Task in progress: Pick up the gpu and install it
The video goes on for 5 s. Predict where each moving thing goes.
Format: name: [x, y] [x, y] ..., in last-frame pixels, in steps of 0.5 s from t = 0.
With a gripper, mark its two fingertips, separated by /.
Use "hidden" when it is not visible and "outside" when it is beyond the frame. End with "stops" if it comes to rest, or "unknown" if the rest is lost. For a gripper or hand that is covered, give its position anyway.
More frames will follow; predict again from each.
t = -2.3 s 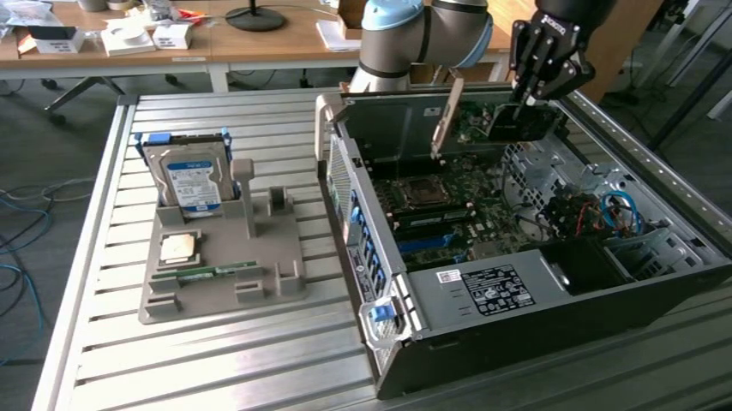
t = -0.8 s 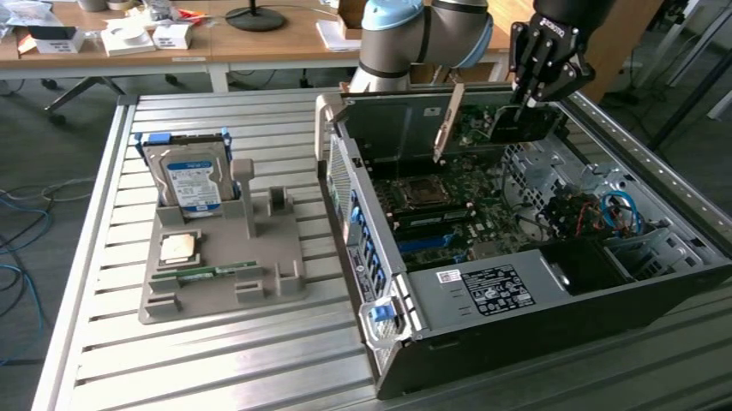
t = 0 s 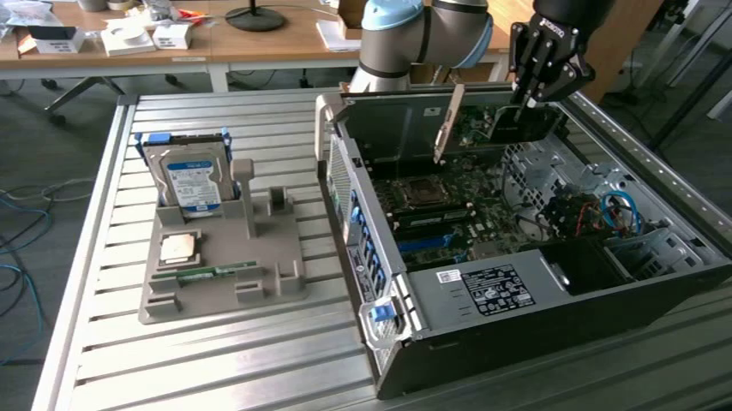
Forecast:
green graphics card with black fan: [499, 124] [497, 125] [495, 126] [493, 126] [491, 127] [488, 127] [484, 128] [481, 129] stops
gripper: [516, 109]/[522, 116] [515, 110]/[521, 117] [513, 112]/[519, 119] [512, 112]/[519, 119] [511, 112]/[517, 119] [508, 113]/[514, 120] [504, 113]/[510, 120] [501, 113]/[507, 121] [499, 114]/[505, 121] stops

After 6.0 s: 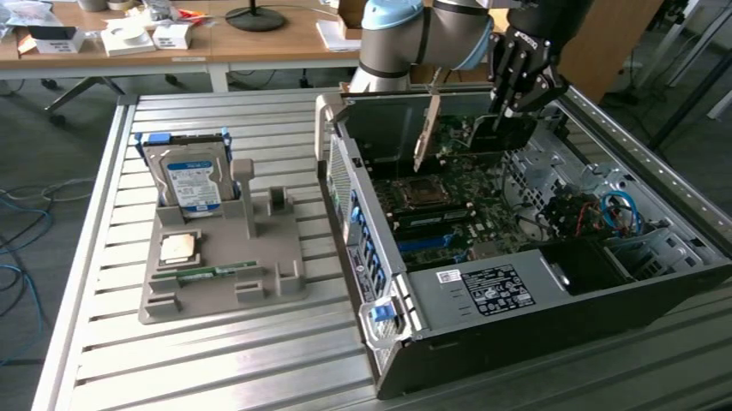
green graphics card with black fan: [476, 135] [475, 137] [474, 139] [473, 140] [472, 141] [471, 143] [470, 144] [470, 146] [470, 148] stops
gripper: [495, 118]/[501, 126] [494, 121]/[500, 128] [493, 123]/[499, 130] [492, 125]/[498, 132] [492, 125]/[498, 132] [490, 126]/[496, 133] [490, 128]/[495, 135] [489, 130]/[495, 137] [488, 132]/[494, 140] stops

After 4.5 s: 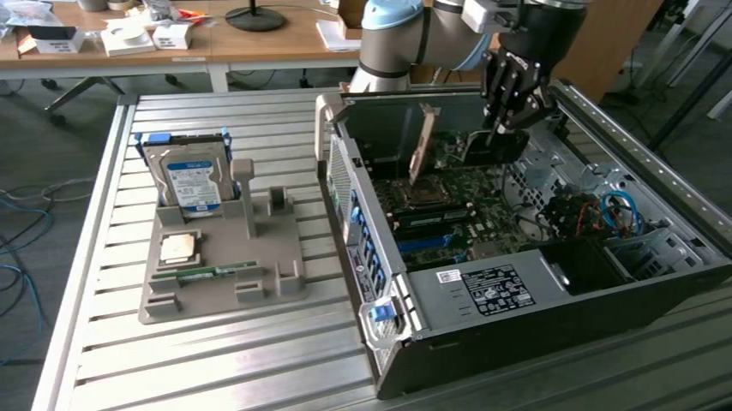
green graphics card with black fan: [470, 150] [472, 153] [471, 159] [470, 161] [470, 161] [469, 162] [468, 163] [468, 163] stops
gripper: [488, 133]/[494, 141] [491, 136]/[496, 144] [492, 139]/[498, 147] [490, 144]/[496, 152] [489, 147]/[495, 155] [489, 147]/[495, 155] [488, 147]/[493, 155] [487, 147]/[493, 155] [486, 147]/[492, 155] stops

